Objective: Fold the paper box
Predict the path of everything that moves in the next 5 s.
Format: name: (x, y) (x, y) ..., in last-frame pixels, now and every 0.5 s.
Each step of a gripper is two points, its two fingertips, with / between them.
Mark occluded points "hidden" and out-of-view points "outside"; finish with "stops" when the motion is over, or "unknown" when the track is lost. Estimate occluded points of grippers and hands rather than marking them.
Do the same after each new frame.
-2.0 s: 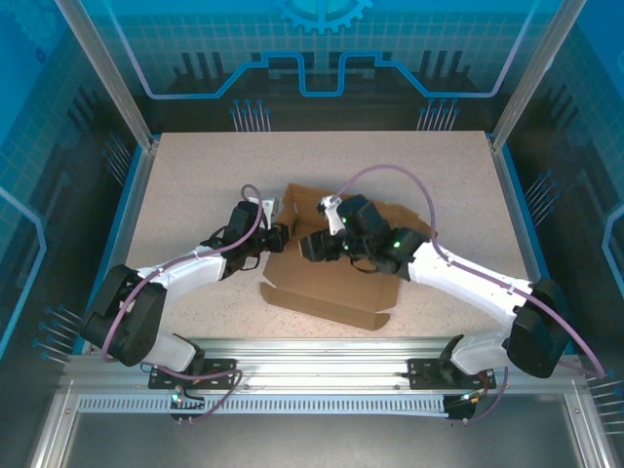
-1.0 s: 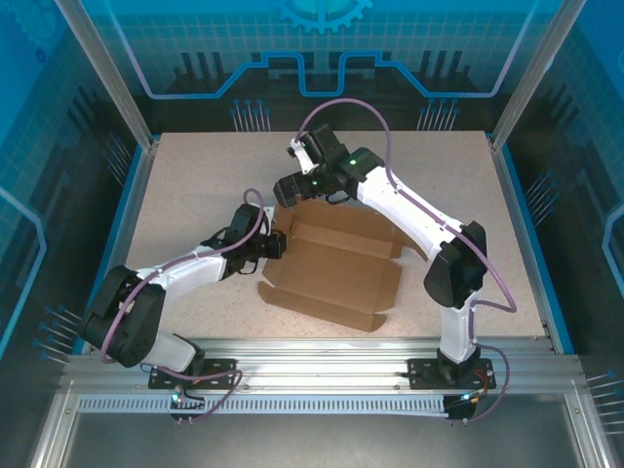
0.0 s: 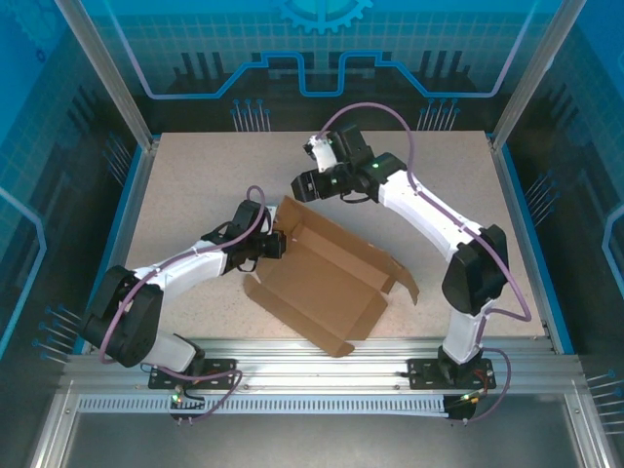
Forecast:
brown cardboard box: (327, 276) (315, 282) (303, 289) (300, 289) (299, 289) (328, 276) (331, 270) (337, 269) (342, 267) (347, 266) (348, 270)
robot's right gripper: (294, 192)/(310, 186) (299, 187)/(303, 186) (297, 195)/(302, 194) (300, 205)/(313, 200) (299, 225)/(309, 217) (306, 221)/(311, 214) (304, 221)/(310, 215) (303, 207)/(307, 204) (296, 190)/(304, 183) (292, 191)/(308, 183) (295, 197)/(311, 190)

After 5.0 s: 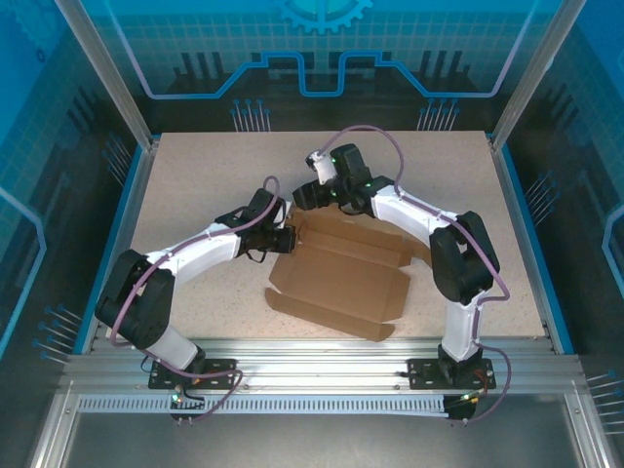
brown cardboard box: (348, 270) (347, 270) (347, 270) (346, 269) (346, 269) (347, 270) (348, 271) (343, 275) (336, 278) (336, 275) (339, 261)
robot's left gripper: (290, 242)/(292, 242) (292, 241)/(295, 242) (292, 234)/(299, 235) (266, 220)/(274, 220) (271, 229)/(282, 230) (286, 223)/(297, 226) (294, 225)/(306, 229) (300, 218)/(308, 221) (302, 214)/(308, 216) (302, 212)/(307, 214) (290, 212)/(296, 213)
robot's right gripper: (295, 197)/(311, 189) (296, 196)/(311, 188) (297, 195)/(313, 186) (296, 194)/(314, 184) (297, 194)/(315, 184) (298, 196)/(315, 187) (300, 196)/(315, 189) (305, 195)/(320, 190) (309, 192)/(324, 188) (311, 191)/(326, 188) (337, 186)/(356, 182)

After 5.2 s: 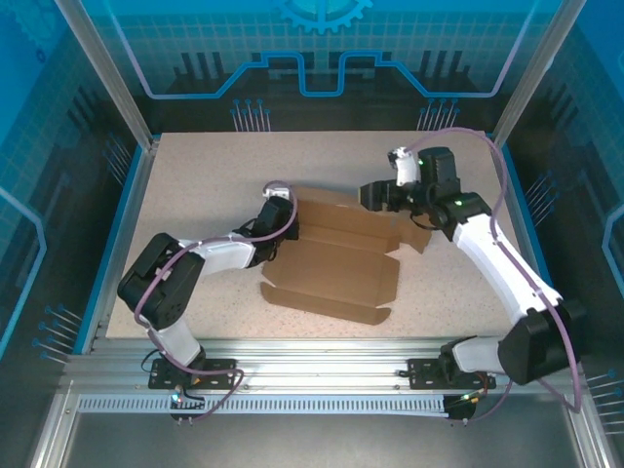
robot's left gripper: (284, 216)/(291, 216) (267, 219)/(292, 219) (266, 198)/(297, 195) (278, 198)/(308, 195) (279, 200)/(308, 198) (281, 203)/(311, 201) stops
robot's right gripper: (361, 193)/(382, 189) (384, 209)/(407, 211) (386, 209)/(408, 215) (380, 208)/(398, 216) (384, 212)/(392, 216) (387, 210)/(395, 216) (400, 223)/(409, 228) (404, 235)/(411, 239) (397, 230)/(404, 233) (410, 230)/(421, 235) (405, 230)/(419, 236)

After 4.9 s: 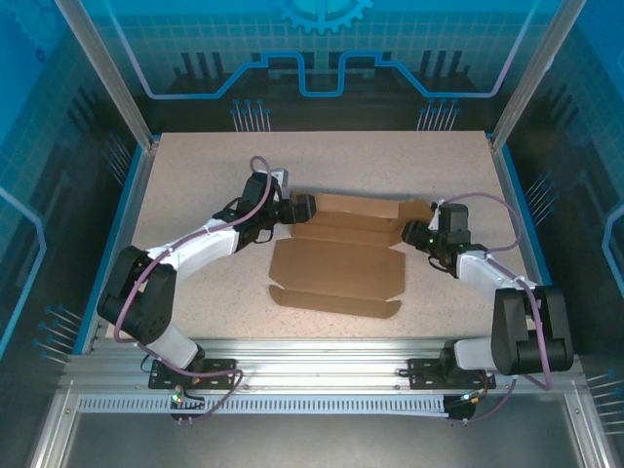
robot's right gripper: (407, 230)/(421, 236) (401, 237)/(415, 243) (393, 242)/(409, 244) (389, 235)/(405, 237) (385, 234)/(400, 237) (374, 232)/(388, 235) (381, 229)/(396, 232) (404, 218)/(423, 220) (417, 209)/(440, 213) (421, 212)/(443, 216) (419, 210)/(436, 213)

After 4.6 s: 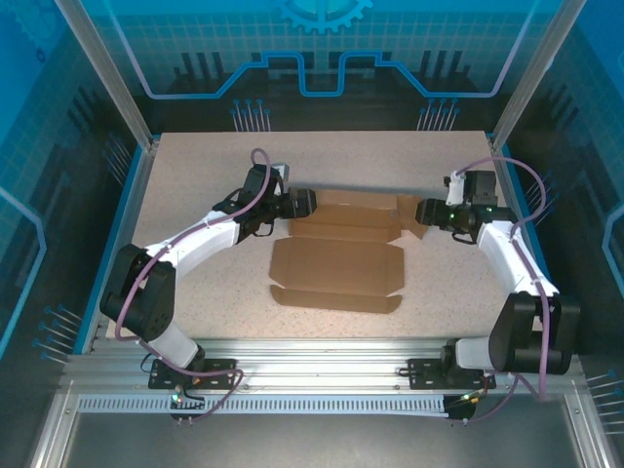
brown cardboard box: (343, 250) (344, 250) (345, 251) (345, 252) (343, 252) (341, 253) (337, 254) (337, 253) (335, 251) stops
robot's left gripper: (281, 202)/(311, 200) (281, 203)/(312, 200) (284, 205)/(314, 203) (285, 206)/(315, 204) (285, 205)/(315, 203) (283, 197)/(314, 199) (316, 277)/(344, 293) (327, 290)/(355, 308) stops
robot's right gripper: (420, 213)/(441, 217) (420, 210)/(435, 212) (412, 217)/(421, 216) (422, 221)/(423, 221) (416, 220)/(417, 220) (414, 223)/(415, 223) (409, 223)/(410, 223) (408, 221)/(409, 221) (405, 216)/(406, 216) (398, 219)/(399, 219) (387, 227)/(388, 227)

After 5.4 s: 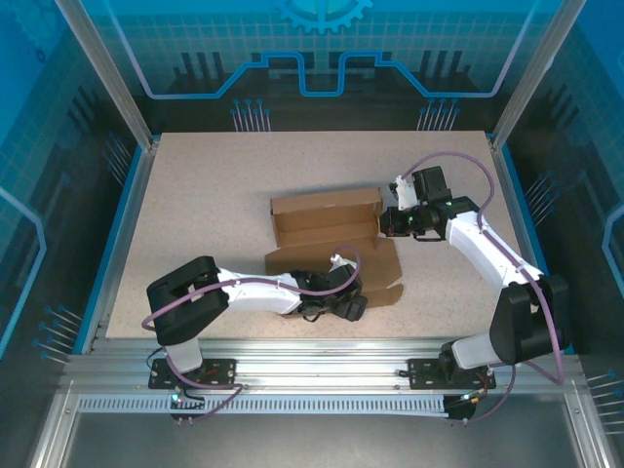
brown cardboard box: (332, 253) (333, 252) (334, 252) (334, 252) (334, 252) (334, 252) (334, 252) (334, 252) (335, 254) (331, 258) (338, 267)
robot's left gripper: (327, 290)/(357, 304) (328, 291)/(358, 304) (328, 291)/(358, 305) (328, 291)/(358, 305) (328, 291)/(359, 305) (328, 291)/(359, 305) (329, 291)/(360, 305) (329, 291)/(360, 304) (329, 291)/(360, 304) (333, 280)/(364, 293) (277, 214)/(308, 212)
robot's right gripper: (380, 226)/(381, 226) (380, 230)/(381, 230) (386, 227)/(396, 226) (391, 210)/(403, 209) (390, 206)/(401, 205) (389, 211)/(395, 210) (392, 211)/(393, 211) (385, 214)/(386, 213) (383, 219)/(384, 219) (378, 219)/(379, 219) (349, 211)/(350, 211)

